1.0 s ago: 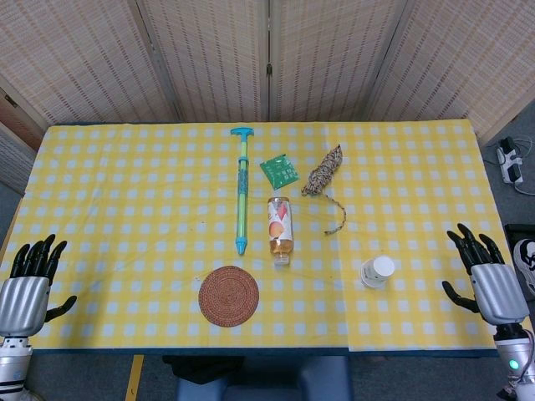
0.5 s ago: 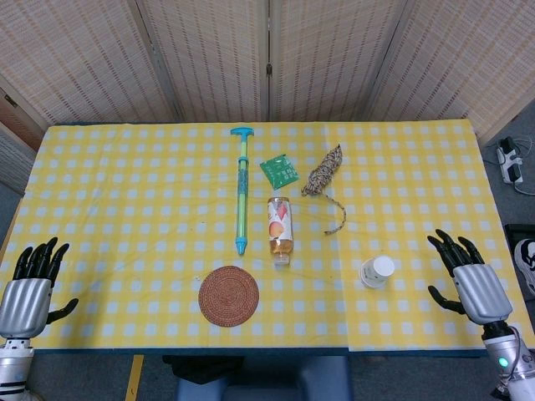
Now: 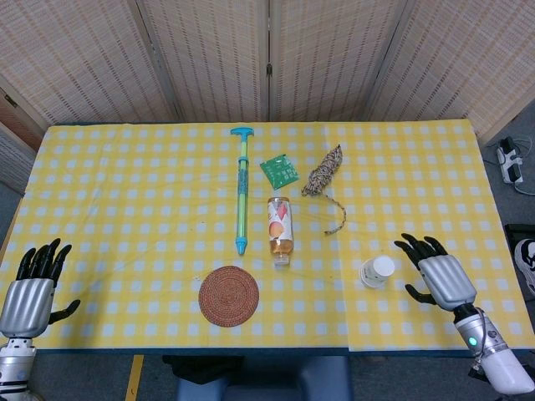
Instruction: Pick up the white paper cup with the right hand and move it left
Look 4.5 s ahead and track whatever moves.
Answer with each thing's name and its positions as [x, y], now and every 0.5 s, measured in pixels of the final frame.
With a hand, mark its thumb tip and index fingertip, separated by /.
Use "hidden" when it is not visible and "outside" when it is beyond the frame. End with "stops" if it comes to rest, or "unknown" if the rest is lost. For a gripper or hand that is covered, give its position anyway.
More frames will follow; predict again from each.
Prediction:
white paper cup: [377, 272] [377, 272] [377, 272] [377, 270] [377, 259] [364, 257] [347, 266] [342, 272] stops
right robot hand: [406, 286]/[395, 242] [390, 282]/[375, 245] [385, 278]/[374, 251] [384, 276]/[374, 253] [385, 267]/[374, 243] [374, 266]/[361, 242] [355, 273]/[341, 251] [349, 277]/[336, 256] [352, 277]/[338, 254] [359, 275]/[341, 237]

